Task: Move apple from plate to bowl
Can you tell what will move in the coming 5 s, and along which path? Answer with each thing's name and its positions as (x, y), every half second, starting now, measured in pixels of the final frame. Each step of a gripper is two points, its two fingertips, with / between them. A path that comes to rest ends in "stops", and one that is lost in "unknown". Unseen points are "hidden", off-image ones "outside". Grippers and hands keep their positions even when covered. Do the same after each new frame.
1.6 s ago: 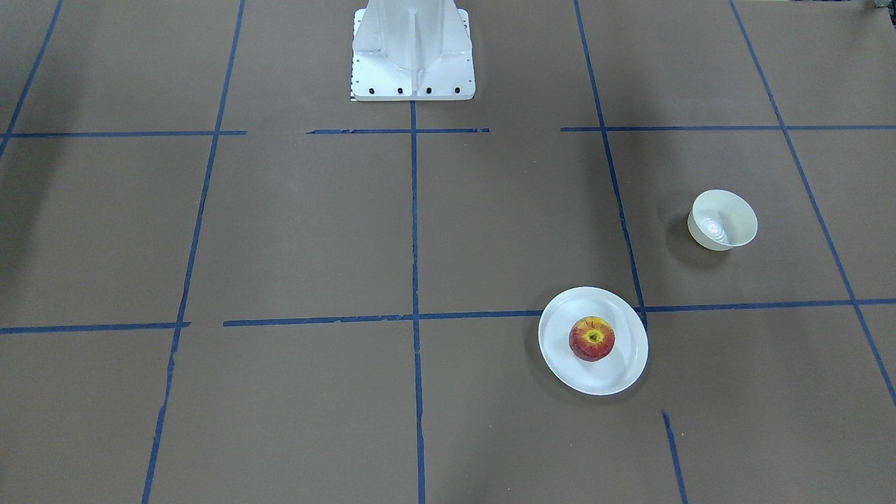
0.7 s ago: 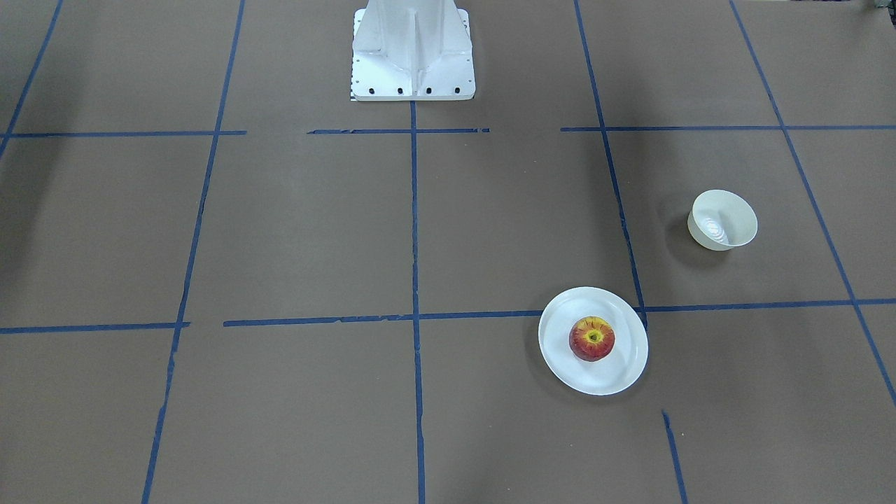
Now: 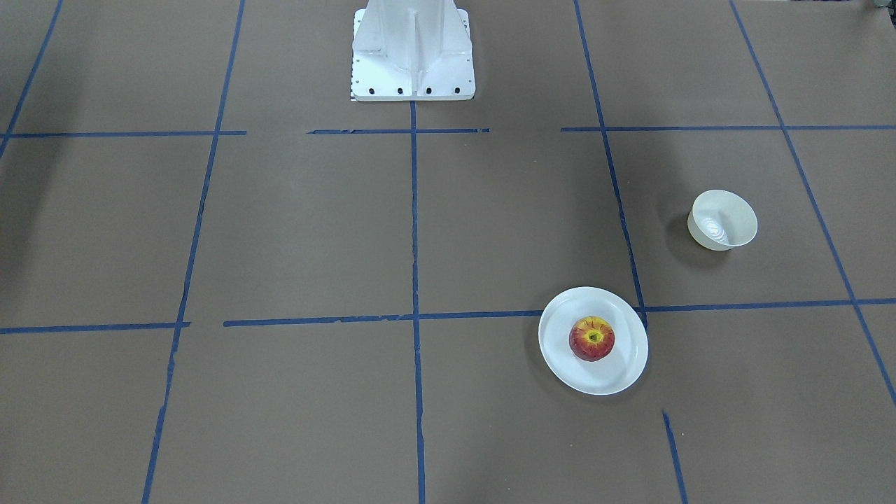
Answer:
red and yellow apple: (592, 339) (592, 339) (592, 339) (592, 339) (592, 339) (599, 340) (617, 342) (645, 330) (705, 273) (765, 217) (755, 208)
robot's left gripper: outside/(887, 218) (784, 285)/(725, 283) (674, 312)/(621, 318) (637, 326)/(585, 336) (617, 326)/(568, 335) (612, 331)/(566, 340) (606, 335)/(570, 342) (656, 331)/(617, 338) (741, 261)/(697, 263) (783, 209)/(743, 211) (766, 211)/(731, 212)

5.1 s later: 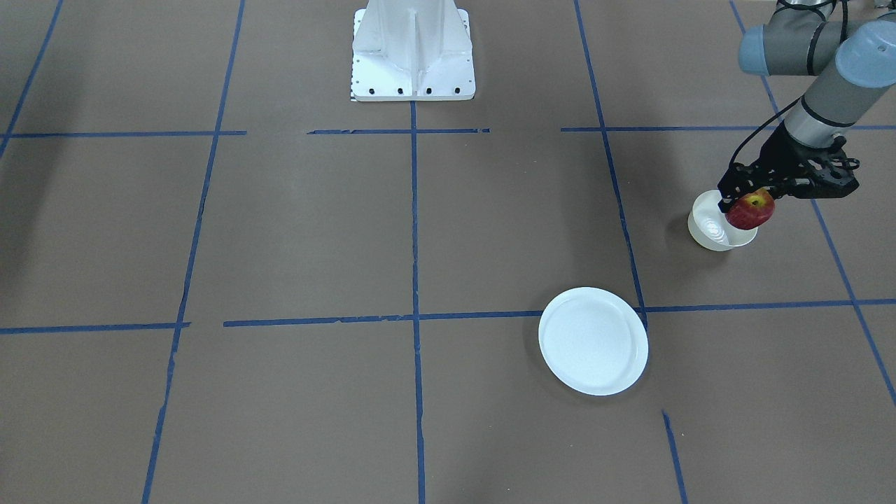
red and yellow apple: (749, 209) (738, 210) (726, 212) (718, 213) stops
robot's left gripper: (758, 210)/(723, 211) (738, 208)/(705, 209) (735, 210)/(703, 210) (739, 210)/(700, 210) (752, 211)/(708, 208) (868, 219)/(810, 212) outside outside stops

